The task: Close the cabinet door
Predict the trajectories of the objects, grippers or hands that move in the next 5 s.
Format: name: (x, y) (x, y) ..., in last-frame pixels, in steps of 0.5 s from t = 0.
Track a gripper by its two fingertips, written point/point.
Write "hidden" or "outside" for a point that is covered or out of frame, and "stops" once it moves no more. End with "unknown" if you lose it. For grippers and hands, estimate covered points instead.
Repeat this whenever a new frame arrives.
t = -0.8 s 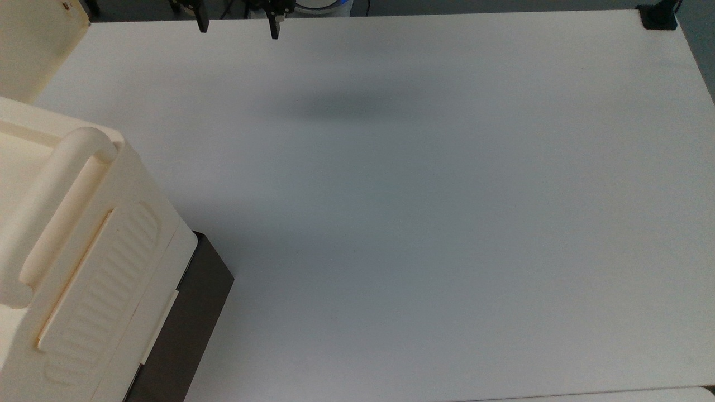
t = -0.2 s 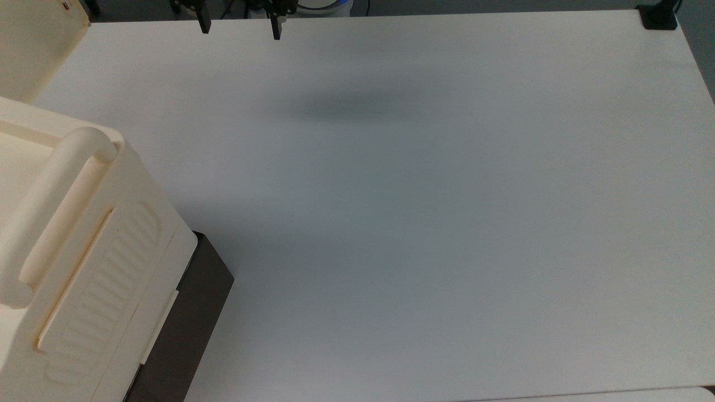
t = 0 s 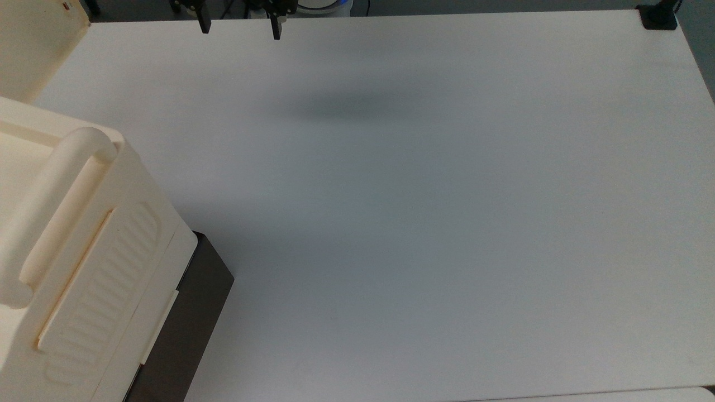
cream cabinet door: (11, 47) (11, 47) (11, 47) (11, 47) (11, 47) (13, 48) (25, 53) (45, 71) (61, 113) hidden hidden
black robot gripper: (206, 32)/(277, 39) outside outside outside outside outside outside (40, 61)/(55, 58) (37, 103)/(51, 100) (30, 127)/(44, 124) (28, 138)/(42, 135)

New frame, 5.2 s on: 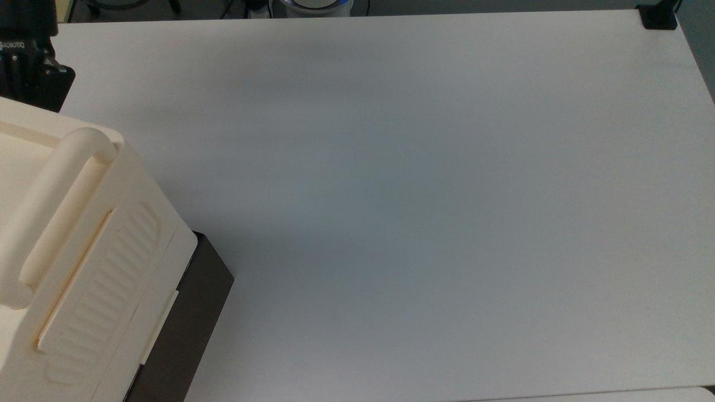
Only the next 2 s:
black robot gripper: (28, 138)/(42, 135) (82, 86)/(97, 84) (114, 37)/(134, 33) outside outside

